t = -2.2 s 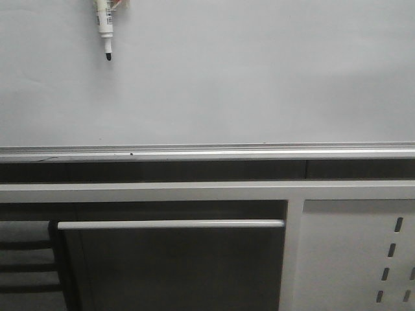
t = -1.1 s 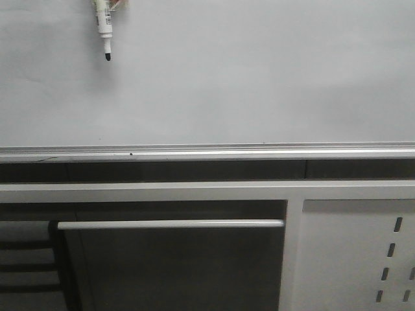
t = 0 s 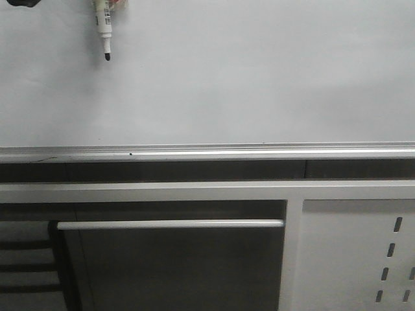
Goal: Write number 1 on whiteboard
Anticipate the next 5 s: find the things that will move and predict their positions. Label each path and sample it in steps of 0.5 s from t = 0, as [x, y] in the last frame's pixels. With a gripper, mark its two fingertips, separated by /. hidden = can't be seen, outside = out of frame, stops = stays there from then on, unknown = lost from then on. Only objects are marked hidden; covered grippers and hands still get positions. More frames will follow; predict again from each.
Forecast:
white marker with red magnet: [104, 12] [106, 12] [114, 14] [125, 18] [125, 18] [125, 18] [123, 17] [117, 14] [150, 31] [191, 52] [232, 70]
black gripper: outside outside outside [124, 0]/[109, 0] [123, 1]/[109, 0] [120, 3]/[109, 0] [120, 3]/[111, 0] [134, 0]/[121, 0] [165, 19]/[153, 14] [203, 43]/[191, 32] [243, 66]/[231, 49]

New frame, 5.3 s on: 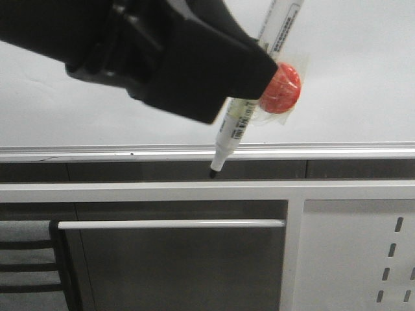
white marker with red magnet: [257, 79] [255, 76] [254, 68] [252, 57] [250, 50] [252, 52] [260, 47] [265, 48] [276, 42] [311, 4] [272, 0]
black gripper: [268, 79]/[255, 60] [267, 76]/[254, 56] [265, 66]/[253, 48] [263, 56]/[250, 39] [261, 49]/[248, 33] [263, 50]/[250, 34] [273, 38]/[258, 25] [275, 17]/[257, 11] [276, 0]/[256, 0] outside outside

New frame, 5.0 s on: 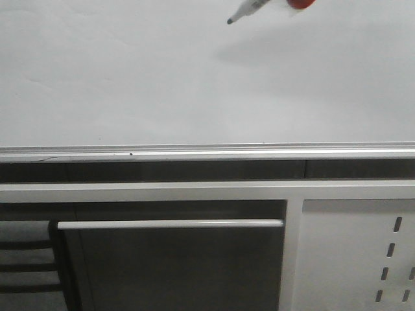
white marker with red magnet: [272, 0] [272, 0] [274, 14] [276, 32] [220, 13] [220, 19] [211, 21] [181, 13] [177, 19] [156, 20] [117, 10]

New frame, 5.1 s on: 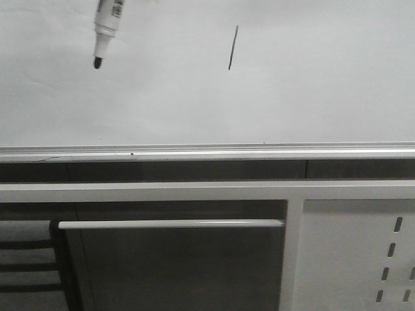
white marker with red magnet: [110, 8] [63, 3] [68, 2] [76, 3] [72, 5] [72, 5] [72, 5] [70, 5] [69, 6] [76, 6] [76, 6]
black gripper: outside outside outside outside [73, 0]/[64, 0] [73, 0]/[64, 0] [73, 0]/[64, 0] [72, 0]/[63, 0] [75, 1]/[63, 0] [84, 3]/[69, 0] outside

